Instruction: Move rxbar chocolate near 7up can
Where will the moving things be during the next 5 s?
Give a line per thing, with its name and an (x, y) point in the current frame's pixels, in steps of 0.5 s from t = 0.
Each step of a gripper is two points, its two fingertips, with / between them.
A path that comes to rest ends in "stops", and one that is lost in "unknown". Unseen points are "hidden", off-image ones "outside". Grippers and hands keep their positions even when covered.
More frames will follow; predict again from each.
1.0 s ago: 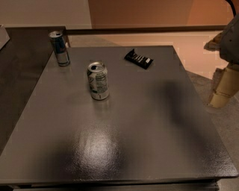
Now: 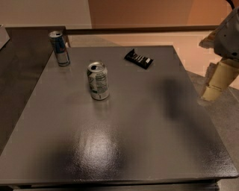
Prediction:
robot gripper: (202, 102)/(200, 45) (187, 87)/(191, 37) (172, 75)/(182, 34) (159, 67)/(172, 34) (146, 67)/(162, 39) (140, 68)/(156, 43) (137, 69)/(153, 46) (135, 71)/(150, 49) (136, 68)/(145, 56) (139, 66)/(144, 58) (142, 66)/(146, 58)

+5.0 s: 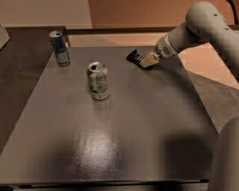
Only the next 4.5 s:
black rxbar chocolate bar: (140, 60) (140, 51) (140, 42) (141, 34) (143, 25) (137, 32) (130, 44) (123, 58) (118, 71) (115, 78)
robot gripper: (142, 66)/(146, 58) (143, 58)/(147, 50) (144, 50)/(147, 41) (146, 42)/(148, 33) (149, 34)/(151, 24) (143, 39)/(145, 29) (137, 50)/(138, 41) (130, 64)/(131, 55) (124, 76)/(124, 67) (121, 82)/(121, 73)

